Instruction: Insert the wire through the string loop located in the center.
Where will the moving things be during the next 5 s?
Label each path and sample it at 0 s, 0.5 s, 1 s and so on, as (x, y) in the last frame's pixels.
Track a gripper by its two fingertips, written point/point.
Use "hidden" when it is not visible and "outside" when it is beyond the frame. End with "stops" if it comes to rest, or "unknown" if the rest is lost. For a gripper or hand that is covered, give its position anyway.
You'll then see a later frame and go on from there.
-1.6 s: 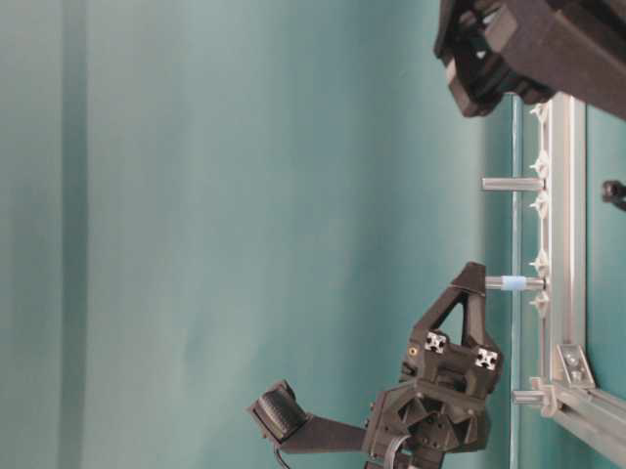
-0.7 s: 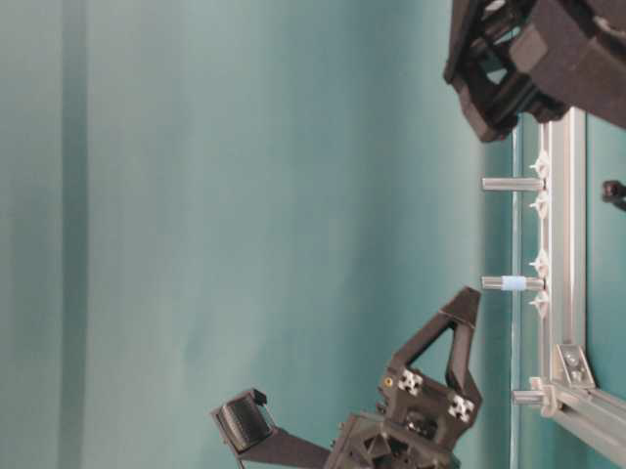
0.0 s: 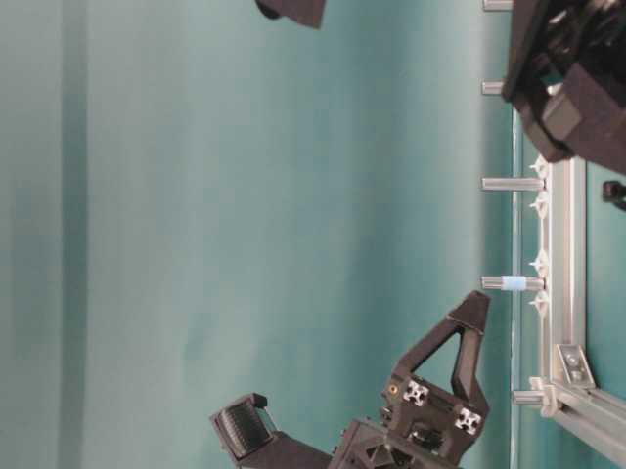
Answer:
left gripper: (483, 292)/(480, 293) (487, 296)/(484, 296) (491, 300)/(489, 300) stops

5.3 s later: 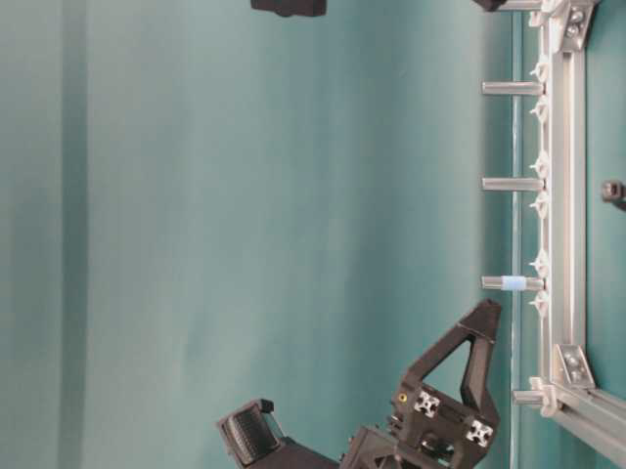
left gripper: (495, 301)/(492, 301) (495, 301)/(492, 301) (496, 301)/(493, 300) (497, 301)/(493, 300) (497, 301)/(493, 300) (499, 301)/(494, 299) (503, 300)/(497, 298) (514, 326)/(499, 318) (525, 351)/(501, 337) (562, 349)/(528, 331) (607, 338)/(565, 318)

